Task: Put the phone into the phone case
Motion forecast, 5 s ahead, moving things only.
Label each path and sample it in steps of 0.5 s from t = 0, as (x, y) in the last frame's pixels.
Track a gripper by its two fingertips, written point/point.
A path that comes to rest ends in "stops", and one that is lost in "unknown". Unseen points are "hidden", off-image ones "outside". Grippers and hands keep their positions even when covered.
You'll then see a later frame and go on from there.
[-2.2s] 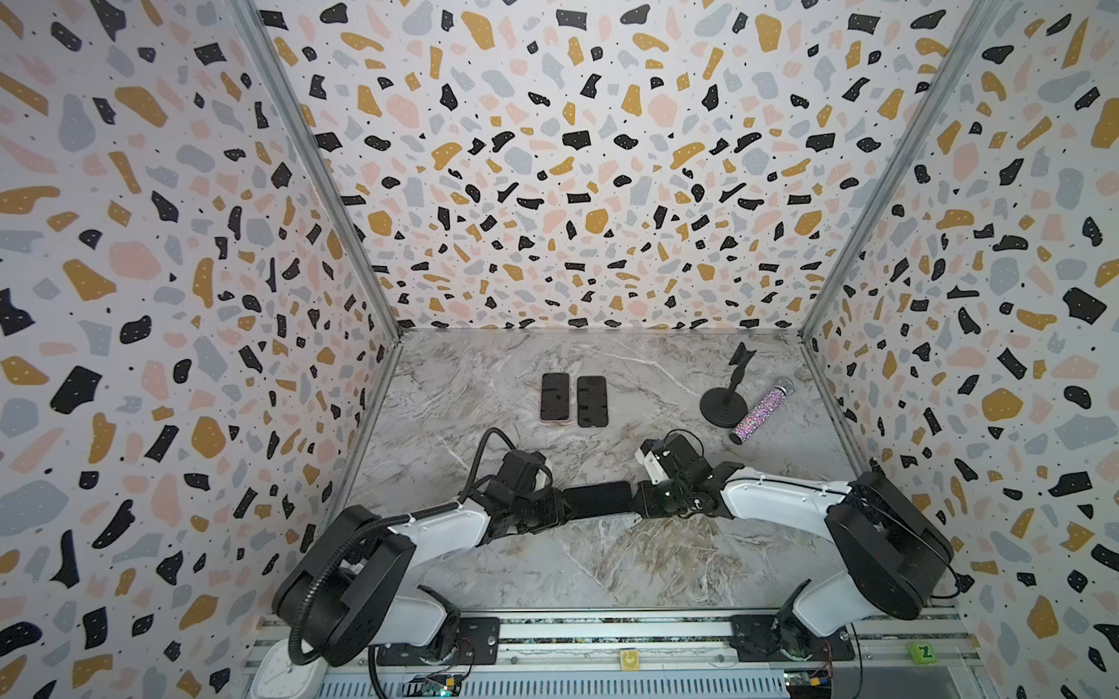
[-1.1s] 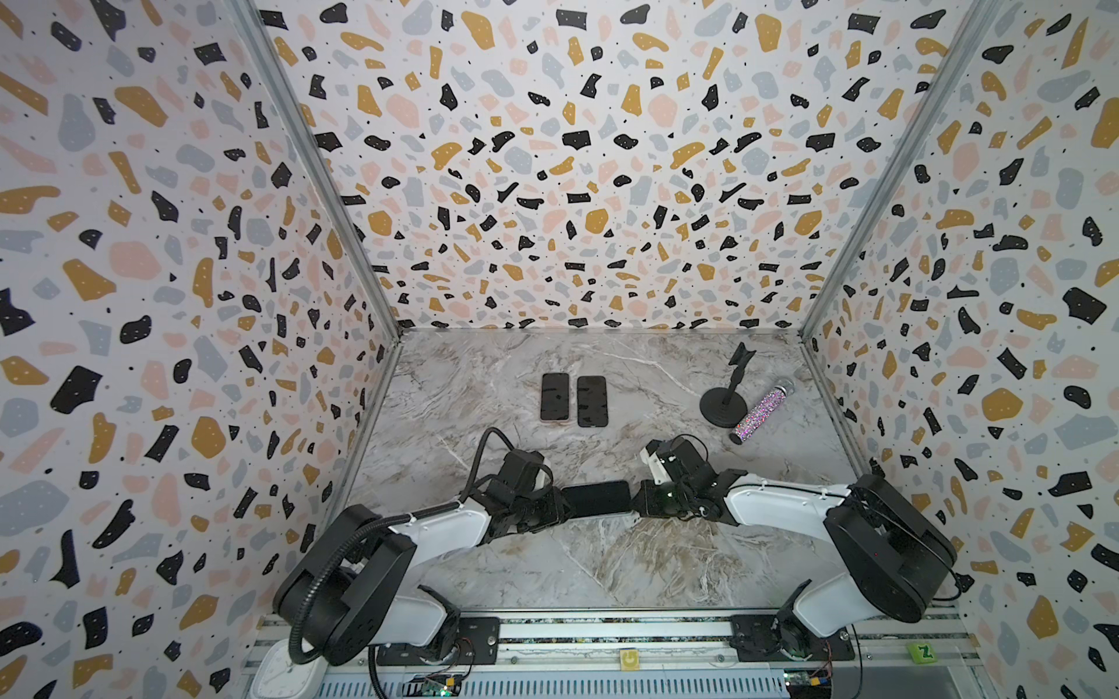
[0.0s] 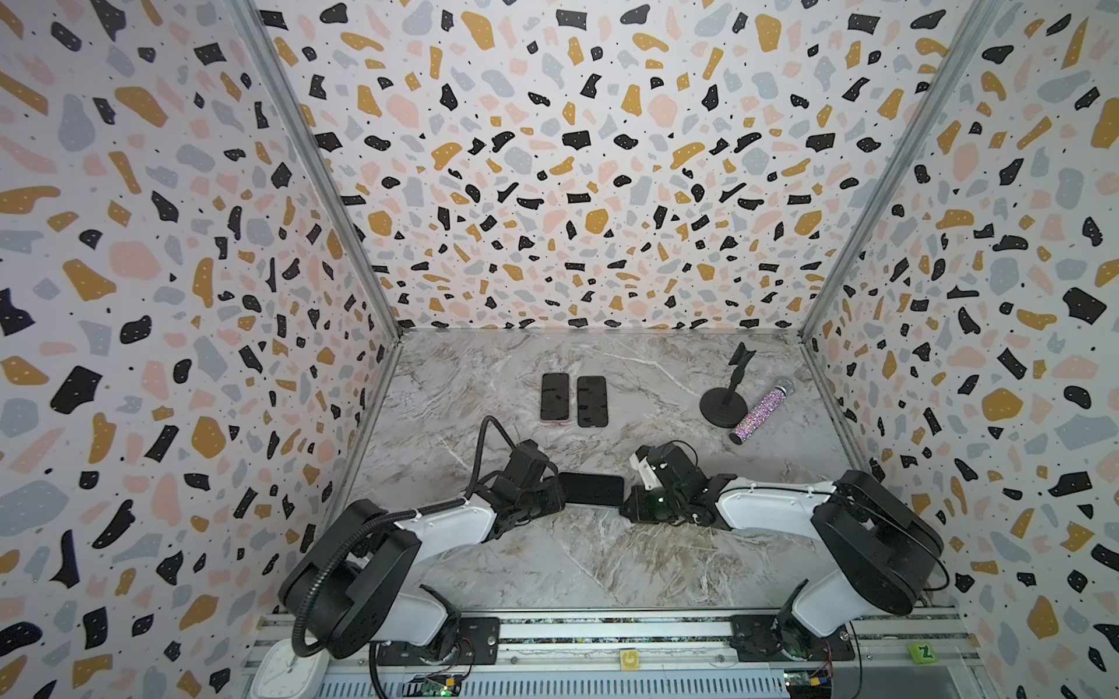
black phone in case: (591, 489) (607, 483) (607, 484) (609, 490) (610, 512) (610, 517) (610, 517) (611, 516) (615, 509) stops
robot's left gripper: (557, 500)/(571, 496) (556, 507)/(576, 502) (565, 499)/(584, 494) (573, 493)/(591, 488) (573, 508)/(589, 505) (565, 522)/(582, 519) (566, 522)/(583, 521) (582, 543)/(600, 542) (602, 521)/(613, 521) (593, 529)/(604, 528) (596, 528)/(604, 528)
robot's right gripper: (618, 515)/(619, 515) (618, 486)/(627, 485) (612, 473)/(631, 466) (610, 473)/(627, 467) (618, 506)/(629, 501) (640, 518)/(655, 515) (640, 511)/(653, 508) (627, 518)/(643, 512) (625, 545)/(636, 539) (624, 534)/(637, 530) (623, 529)/(635, 526)

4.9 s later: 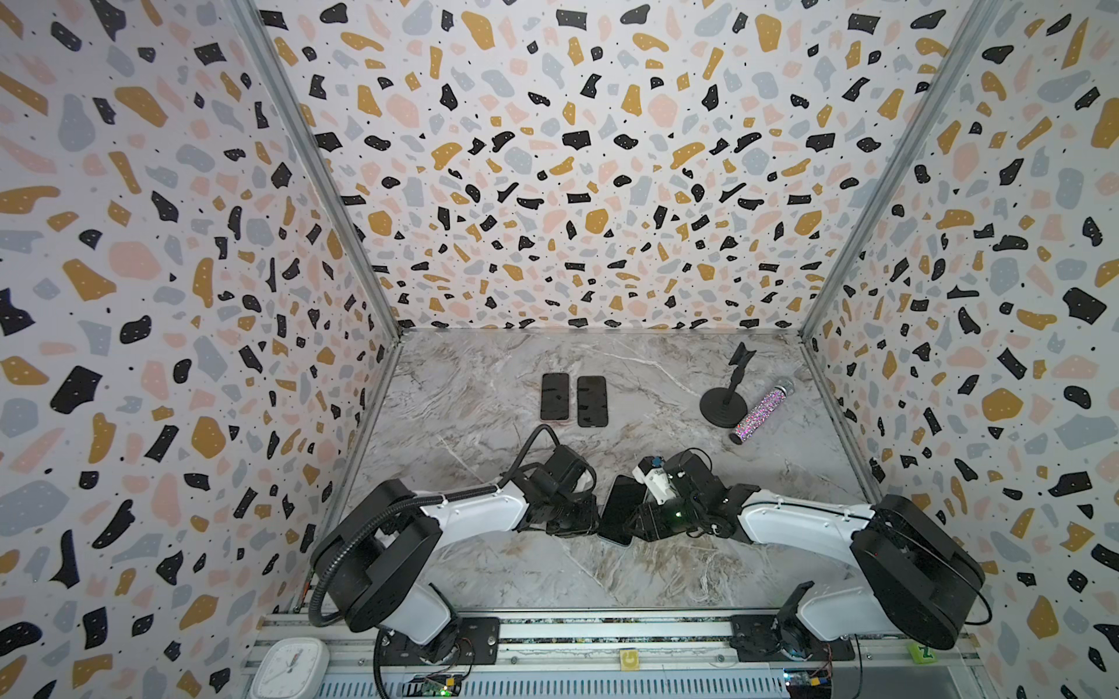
black phone in case: (621, 509) (621, 509) (621, 509) (629, 507) (637, 505) (638, 505) stops
robot's left gripper: (595, 529)/(603, 528) (595, 532)/(601, 531) (597, 531)/(598, 531) (601, 533)/(601, 532) (614, 532)/(615, 532) (609, 513)/(624, 513) (620, 510)/(634, 510) (625, 511)/(629, 511) (626, 511)/(627, 511) (590, 490)/(614, 488) (554, 499)/(593, 495)
robot's right gripper: (624, 529)/(636, 526) (622, 528)/(634, 525) (622, 528)/(634, 525) (617, 528)/(629, 526) (625, 524)/(638, 522) (651, 506)/(666, 506) (642, 505)/(656, 506) (647, 492)/(652, 493) (650, 490)/(652, 490) (631, 502)/(660, 499) (623, 512)/(662, 502)

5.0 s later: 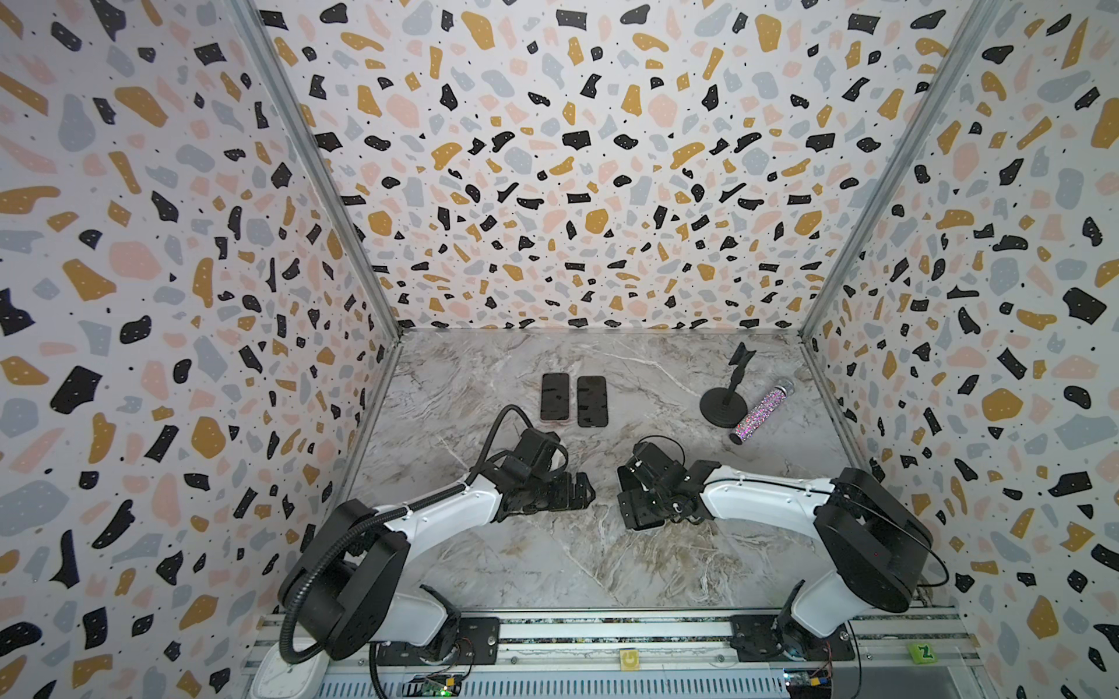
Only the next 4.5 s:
black phone in case: (640, 496) (643, 488) (638, 447) (632, 407) (631, 396) stops
robot's left gripper: (554, 499)/(593, 495) (550, 499)/(589, 495) (547, 477)/(585, 473) (547, 478)/(586, 473) (547, 479)/(586, 474) (544, 480)/(583, 475) (480, 439)/(526, 431) (426, 443)/(470, 434) (438, 442)/(479, 435) (429, 429)/(477, 425)
robot's right gripper: (623, 512)/(662, 502) (630, 496)/(661, 490) (625, 420)/(654, 420) (619, 406)/(647, 406) (616, 401)/(644, 401) (615, 396)/(650, 395) (684, 428)/(722, 421) (738, 441)/(776, 440) (731, 426)/(769, 422) (725, 428)/(767, 424)

